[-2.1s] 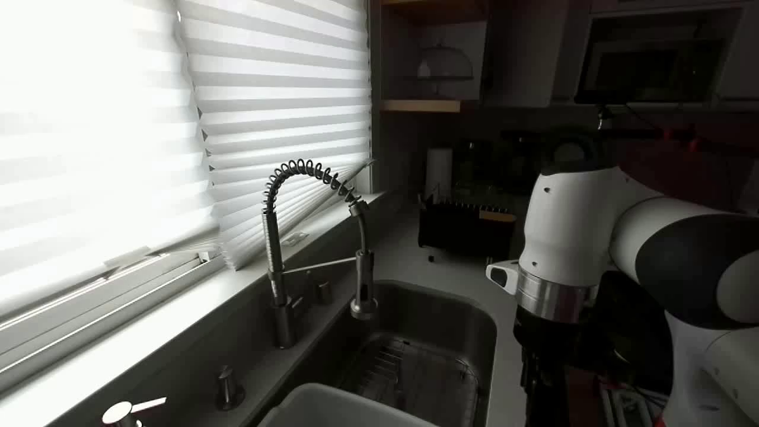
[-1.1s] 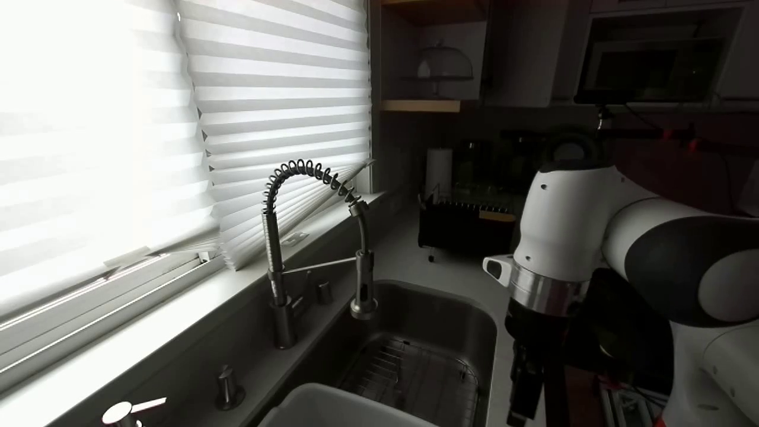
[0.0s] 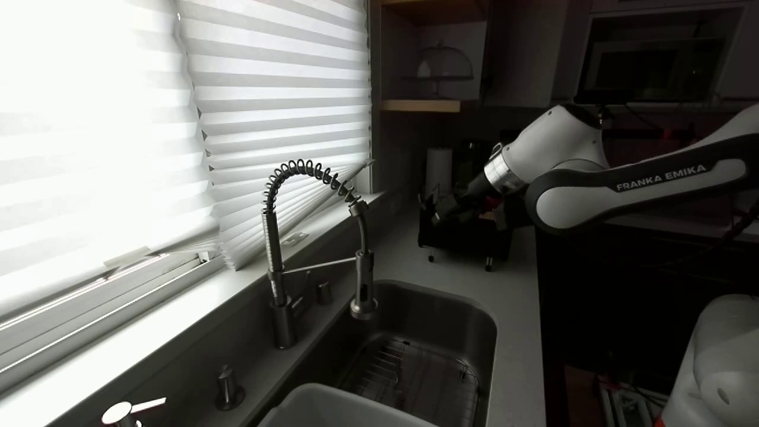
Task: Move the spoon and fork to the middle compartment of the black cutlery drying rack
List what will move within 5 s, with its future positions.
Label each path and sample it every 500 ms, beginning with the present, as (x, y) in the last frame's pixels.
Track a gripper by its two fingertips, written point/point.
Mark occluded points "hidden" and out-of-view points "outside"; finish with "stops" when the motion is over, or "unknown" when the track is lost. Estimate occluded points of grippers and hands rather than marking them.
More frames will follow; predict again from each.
gripper: (458, 220)/(433, 224) (457, 219)/(432, 222) (455, 200)/(428, 198) (453, 192)/(425, 190) (443, 195)/(416, 197) (445, 199)/(420, 205) (441, 200)/(416, 205) (439, 196)/(414, 201) (430, 198)/(406, 204) (422, 203)/(407, 206) (418, 201)/(415, 201)

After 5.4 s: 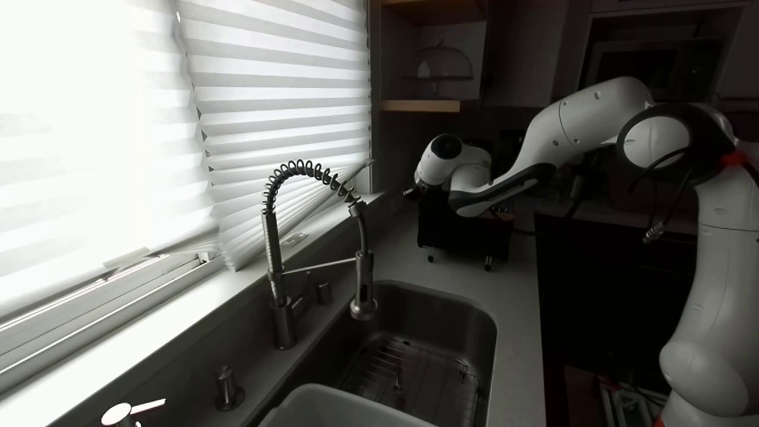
metal spoon: (423, 206) (424, 200) (425, 189) (428, 181) (432, 190) (435, 197) stops
gripper: (417, 200)/(415, 201) (416, 192)/(414, 193) (421, 175)/(419, 175) (426, 163)/(424, 164) (437, 174)/(434, 174) (445, 180)/(436, 180) (441, 184)/(418, 184) (428, 187)/(405, 189) (424, 194)/(401, 198) (419, 200)/(406, 202) (414, 198)/(413, 198)

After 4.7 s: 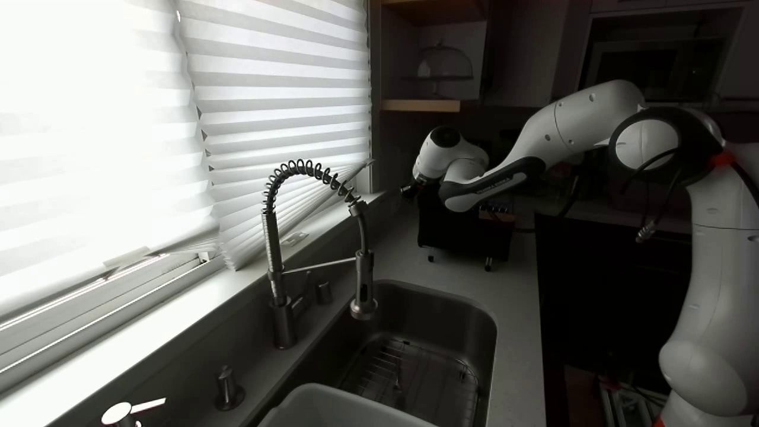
metal fork: (421, 204) (421, 203) (422, 197) (426, 188) (431, 186) (436, 184) (440, 189) (442, 192) (443, 197) (444, 201) (445, 204)
gripper: (416, 200)/(409, 201) (413, 198)/(413, 198) (414, 190)/(414, 190) (421, 171)/(421, 171) (428, 163)/(427, 163) (433, 167)/(432, 167) (438, 174)/(437, 174) (447, 172)/(433, 171) (454, 173)/(429, 173) (458, 184)/(433, 185) (458, 184)/(433, 185)

